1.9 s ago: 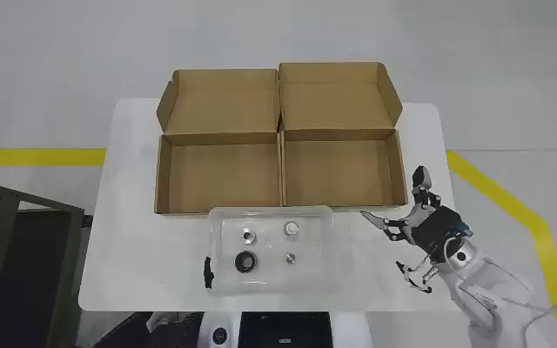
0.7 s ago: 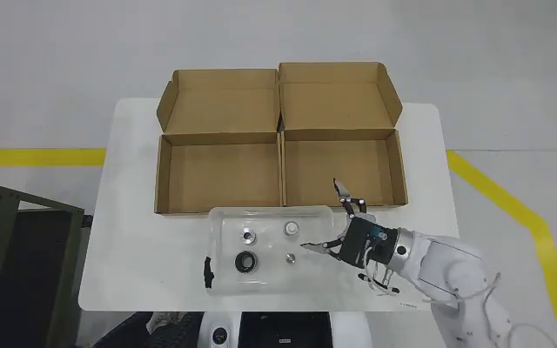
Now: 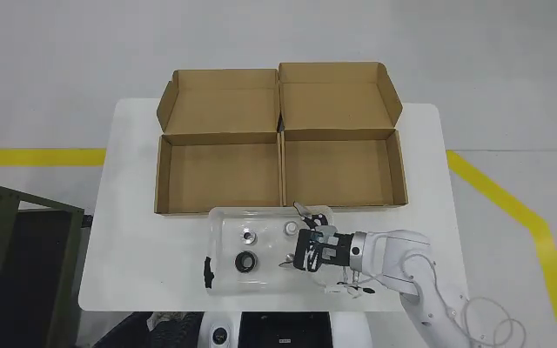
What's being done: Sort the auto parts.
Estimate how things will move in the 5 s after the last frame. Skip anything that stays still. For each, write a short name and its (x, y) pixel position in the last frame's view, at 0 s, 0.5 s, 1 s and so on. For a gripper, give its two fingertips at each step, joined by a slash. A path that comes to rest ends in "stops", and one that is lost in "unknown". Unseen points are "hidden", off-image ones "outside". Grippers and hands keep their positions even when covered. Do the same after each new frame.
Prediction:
small white bottle: (292, 230) (292, 230) (293, 232) (294, 233) (300, 222) (305, 211) (323, 201) (335, 187) (323, 165) (313, 156) (306, 160)
robot's right gripper: (281, 268)/(293, 205) (278, 273)/(287, 216) (282, 258)/(290, 215) (284, 242)/(288, 226) (277, 241)/(281, 224) (296, 219)/(302, 201) (322, 202)/(329, 184) (328, 195)/(338, 178) (316, 164)/(326, 152) (304, 155)/(313, 144) (298, 161)/(306, 150)

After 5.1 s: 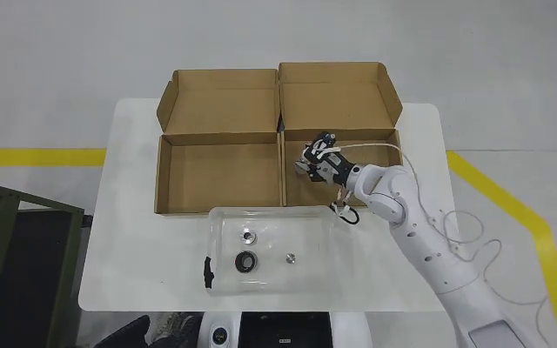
small metal fitting: (291, 258) (291, 258) (291, 258) (291, 258) hidden hidden hidden hidden hidden hidden (286, 227)
robot's right gripper: (296, 162)/(305, 151) (292, 171)/(324, 129) (280, 203)/(308, 144) (273, 244)/(292, 180) (278, 276)/(287, 211) (282, 281)/(289, 223) (289, 277)/(293, 231) (287, 269)/(289, 238) (285, 261)/(285, 254) (278, 251)/(278, 243) (274, 231)/(276, 222)

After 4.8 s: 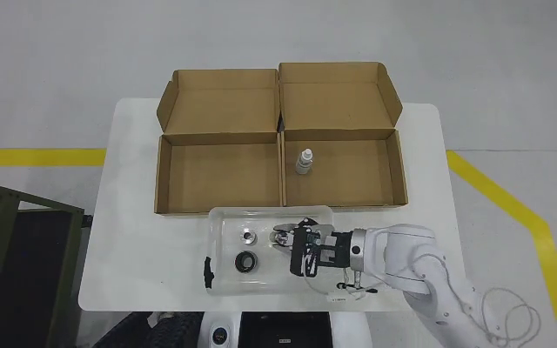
small metal fitting: (279, 238) (296, 210) (314, 185) (334, 167) (335, 163) hidden hidden (325, 169) stops
robot's right gripper: (274, 241)/(275, 233) (286, 211)/(289, 202) (309, 187)/(313, 178) (325, 166)/(330, 159) (328, 162)/(332, 155) (325, 162)/(329, 156) (322, 167)/(326, 162) (315, 172)/(327, 154) (312, 175)/(329, 142) (267, 216)/(278, 173) (245, 245)/(248, 208)

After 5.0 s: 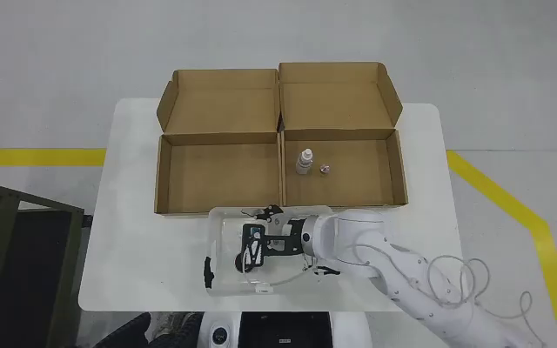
silver metal cylinder: hidden hidden hidden hidden hidden hidden (239, 227) (262, 213) (278, 200) (280, 192) (273, 182)
robot's right gripper: (245, 245)/(248, 208) (251, 245)/(252, 216) (252, 246)/(253, 218) (249, 249)/(249, 222) (244, 250)/(245, 225) (237, 244)/(238, 229) (234, 236)/(235, 219) (257, 219)/(261, 201) (273, 205)/(278, 186) (273, 199)/(279, 180) (265, 189)/(271, 172)

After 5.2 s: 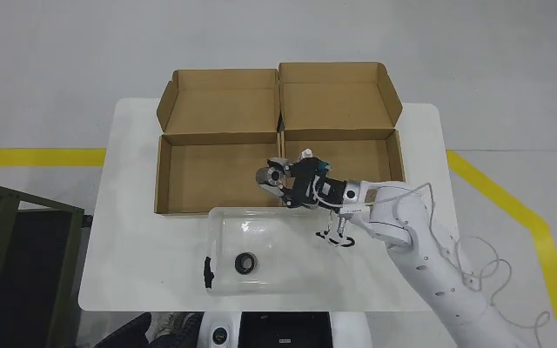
silver metal cylinder: (269, 177) (258, 165) hidden hidden hidden hidden hidden (258, 155) stops
robot's right gripper: (260, 183)/(266, 166) (250, 170)/(255, 156) (250, 165)/(255, 152) (252, 159)/(256, 147) (251, 158)/(256, 147) (249, 162)/(256, 143) (236, 166)/(242, 145) (230, 212)/(232, 188) (233, 256)/(233, 230) (243, 274)/(243, 247) (251, 276)/(250, 248)

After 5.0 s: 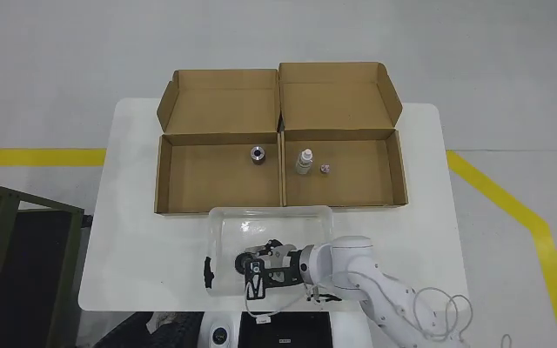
black ring bushing: (246, 262) (246, 262) (243, 261) (241, 261) (235, 260) (233, 254) (244, 236) (262, 219) (270, 211) (267, 198) (259, 181)
robot's right gripper: (251, 276)/(250, 248) (251, 275)/(251, 247) (244, 274)/(243, 245) (240, 278)/(238, 242) (234, 275)/(233, 250) (231, 267)/(230, 240) (237, 252)/(239, 221) (255, 234)/(261, 203) (262, 227)/(269, 196) (258, 214)/(265, 185) (249, 192)/(257, 166)

